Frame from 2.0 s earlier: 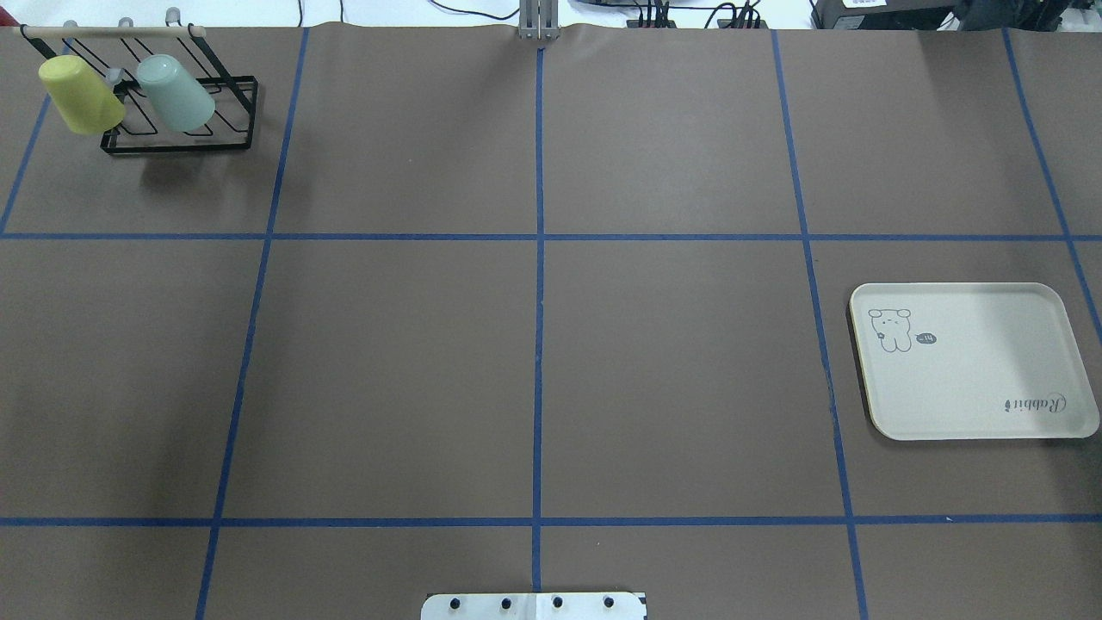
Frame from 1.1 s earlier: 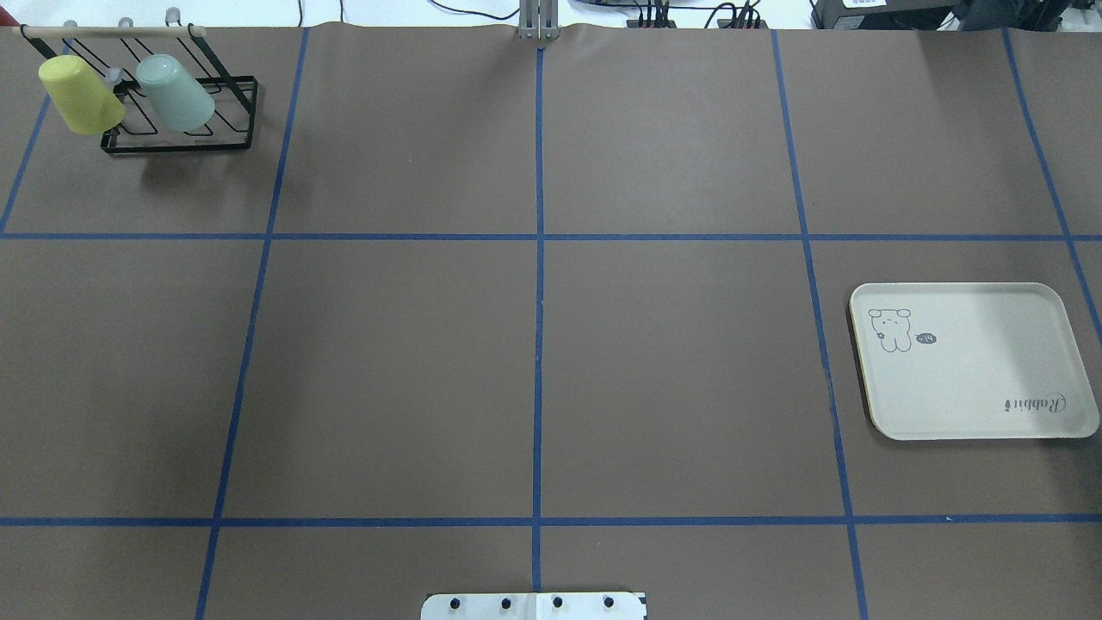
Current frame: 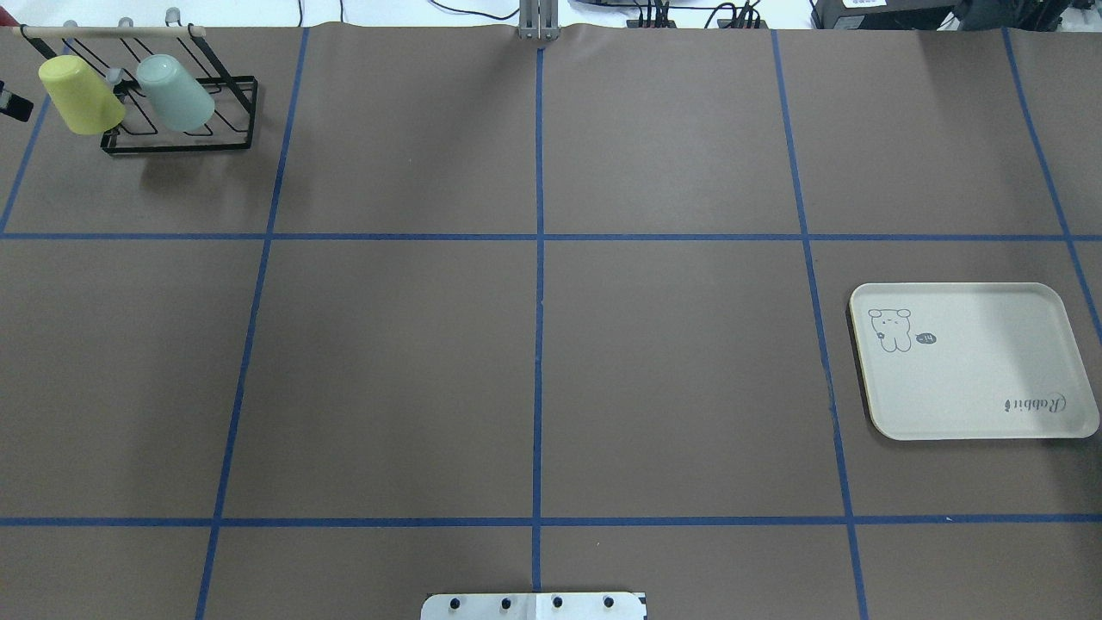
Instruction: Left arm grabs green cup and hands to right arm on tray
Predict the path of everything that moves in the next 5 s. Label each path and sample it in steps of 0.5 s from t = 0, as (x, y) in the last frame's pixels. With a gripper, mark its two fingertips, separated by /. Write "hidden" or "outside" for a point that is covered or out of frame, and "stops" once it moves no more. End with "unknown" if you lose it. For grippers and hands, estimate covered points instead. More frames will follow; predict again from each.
robot's left gripper: outside/(31, 109) (54, 27)/(119, 48) (87, 19)/(150, 39) (108, 19)/(171, 41) (130, 39)/(192, 62) (131, 51)/(191, 74) (137, 55)/(198, 71) (143, 62)/(203, 76) stops

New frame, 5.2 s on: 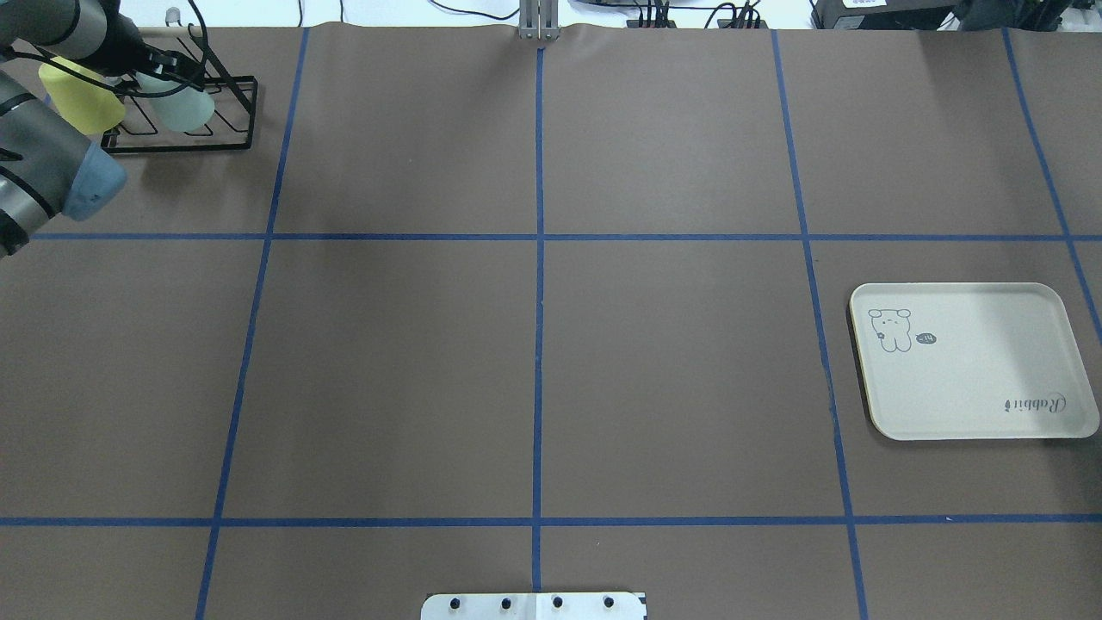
pale green cup: (177, 93) (179, 93) (181, 93) (179, 91) (173, 83) (159, 62) (145, 41) (199, 63) (279, 102) (364, 153) (458, 223)
robot's left gripper: (148, 70)/(204, 83) (151, 71)/(201, 83) (155, 71)/(199, 81) (153, 69)/(196, 79) (144, 59)/(188, 69) (108, 6)/(155, 17) outside/(146, 8) (150, 30)/(193, 26) (256, 91)/(292, 74) (335, 140)/(366, 113) (431, 222)/(459, 194)
robot's right gripper: outside outside outside outside outside outside outside outside (1086, 180)/outside (1036, 136)/(1081, 168) (1007, 106)/(1036, 153)

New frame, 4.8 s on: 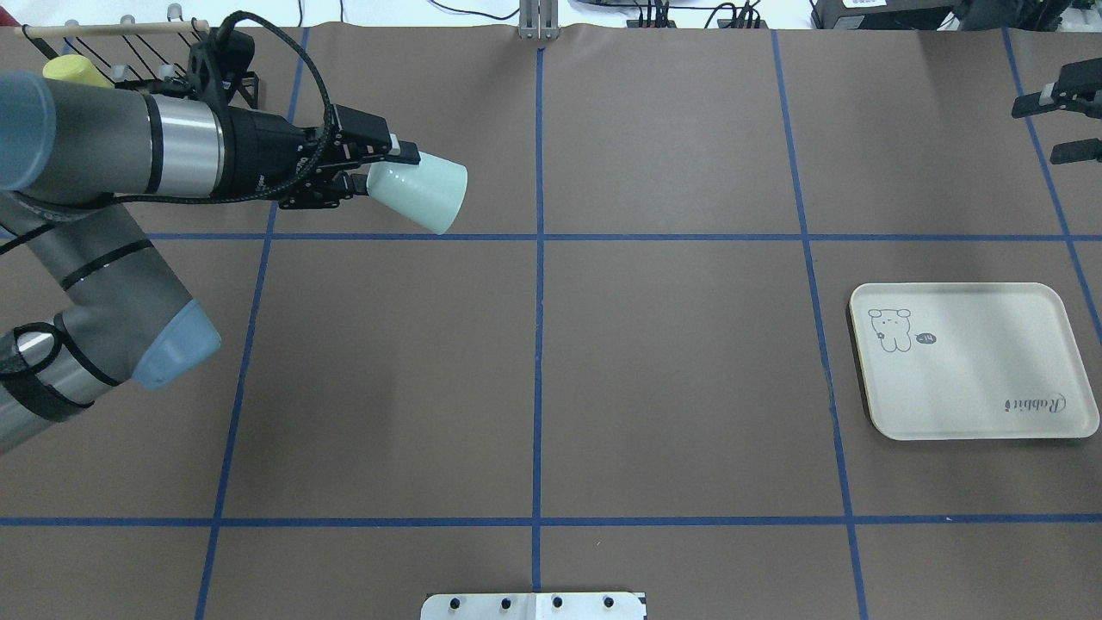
pale green cup: (418, 191) (523, 275) (592, 327) (579, 305) (545, 264) (517, 246) (527, 248) stops
robot's left gripper: (393, 187)/(422, 159) (496, 272)/(522, 242) (576, 341)/(595, 304) (576, 313)/(583, 263) (548, 279)/(551, 224) (496, 259)/(500, 204) (507, 265)/(510, 205) (515, 266)/(518, 204) stops
robot's right gripper: (1016, 112)/(1052, 154) (974, 116)/(993, 170) (904, 100)/(909, 172) (842, 123)/(837, 201) (763, 172)/(763, 250) (671, 175)/(680, 258) (628, 177)/(643, 258) (601, 174)/(619, 257) (560, 170)/(583, 254) (553, 169)/(576, 249) (546, 178)/(563, 237)

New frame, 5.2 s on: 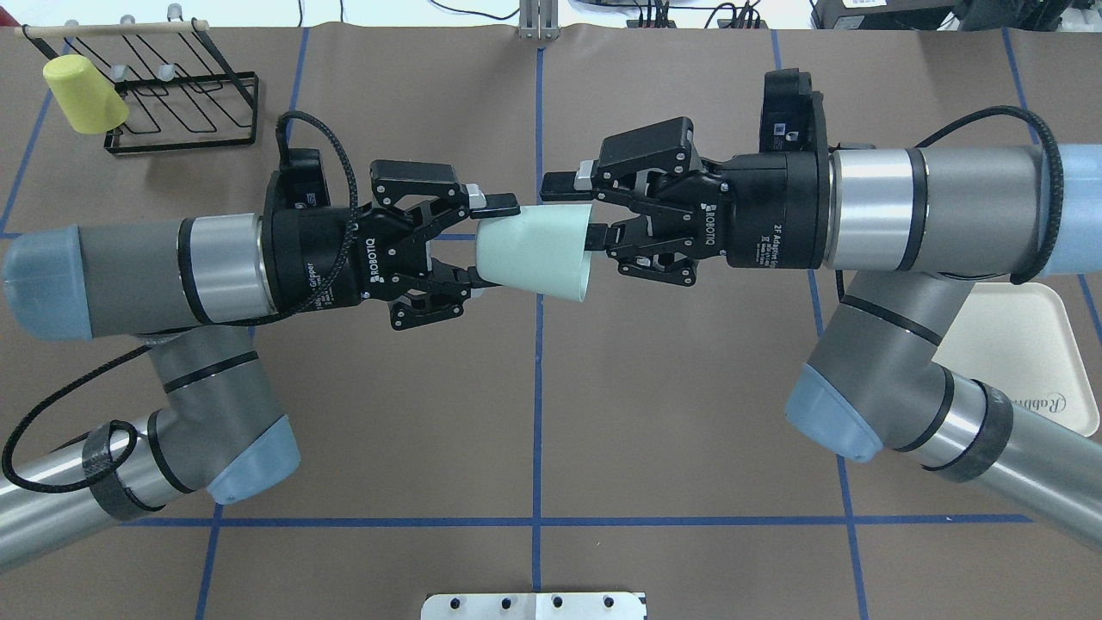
pale green cup: (535, 250) (535, 250) (539, 252) (548, 256) (598, 231) (654, 209) (743, 214) (845, 248) (939, 284) (977, 320) (979, 337)
robot's left gripper: (517, 268)/(519, 207) (517, 268)/(519, 207) (516, 267)/(518, 204) (505, 275)/(506, 188) (491, 272)/(497, 198) (470, 283)/(499, 234) (394, 299)/(449, 284) (262, 296)/(328, 310) (109, 265)/(169, 304) outside/(39, 274) outside
robot's right gripper: (543, 188)/(557, 232) (539, 207)/(549, 233) (544, 221)/(547, 229) (553, 225)/(555, 229) (592, 204)/(593, 208) (643, 178)/(645, 181) (718, 187)/(720, 188) (816, 232)/(819, 233) (905, 276)/(908, 276) (953, 317)/(956, 317) (960, 354)/(963, 354)

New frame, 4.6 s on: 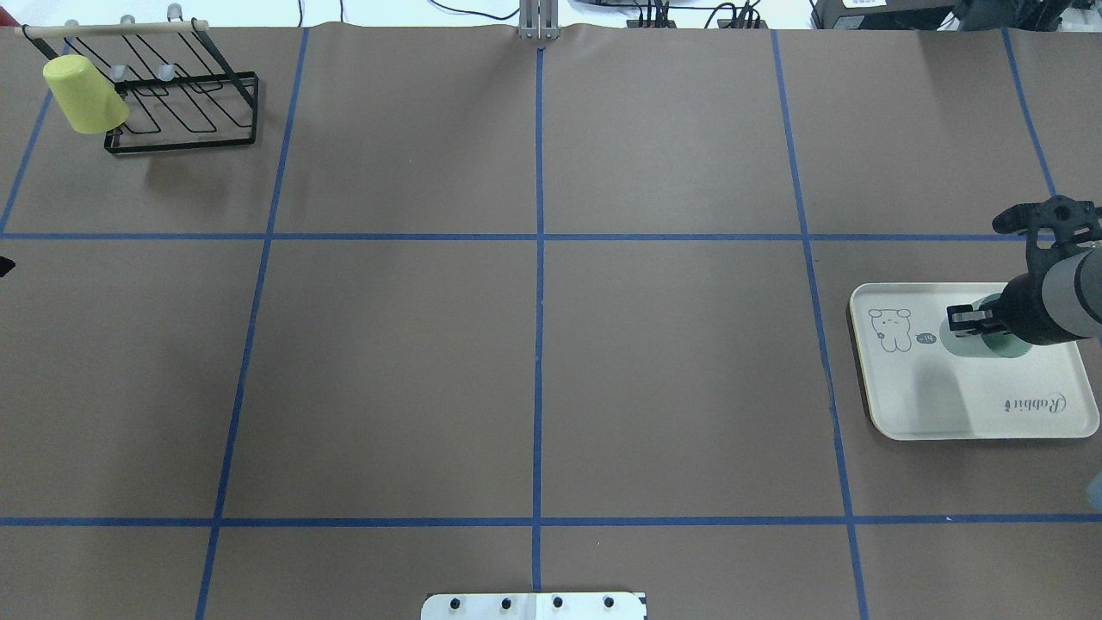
pale green cup: (985, 329) (977, 339) (971, 348) stops
robot's left gripper: outside/(13, 268) outside outside outside outside outside outside outside outside stops
robot's right gripper: (957, 328)/(960, 328) (960, 358)/(963, 358) (930, 324)/(968, 325) (979, 272)/(1056, 264) (1093, 238)/outside outside outside outside outside outside outside

